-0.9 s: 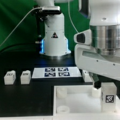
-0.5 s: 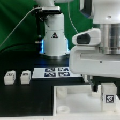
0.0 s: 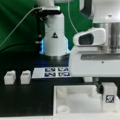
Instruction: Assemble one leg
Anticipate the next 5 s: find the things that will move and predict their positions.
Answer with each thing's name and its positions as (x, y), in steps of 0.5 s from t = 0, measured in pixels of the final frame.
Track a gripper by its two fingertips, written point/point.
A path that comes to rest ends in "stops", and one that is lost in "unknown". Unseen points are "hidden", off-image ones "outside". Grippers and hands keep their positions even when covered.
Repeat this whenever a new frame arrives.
white table leg with tags: (109, 97) (109, 97) (107, 97) (108, 97) (108, 97) (108, 97) (109, 97) (109, 97) (109, 97) (107, 97) (105, 97)
white square tabletop: (87, 100) (87, 100) (87, 100) (87, 100) (87, 100) (87, 100) (87, 100) (87, 100) (87, 100) (86, 100) (84, 100)
gripper: (103, 94)/outside (103, 94)/(116, 95) (103, 92)/(110, 96) (107, 91)/(108, 96) (107, 89)/(116, 101) (99, 90)/outside (99, 95)/outside (105, 95)/(118, 95) (103, 95)/(115, 97) (105, 93)/(111, 98) (107, 93)/(108, 98)

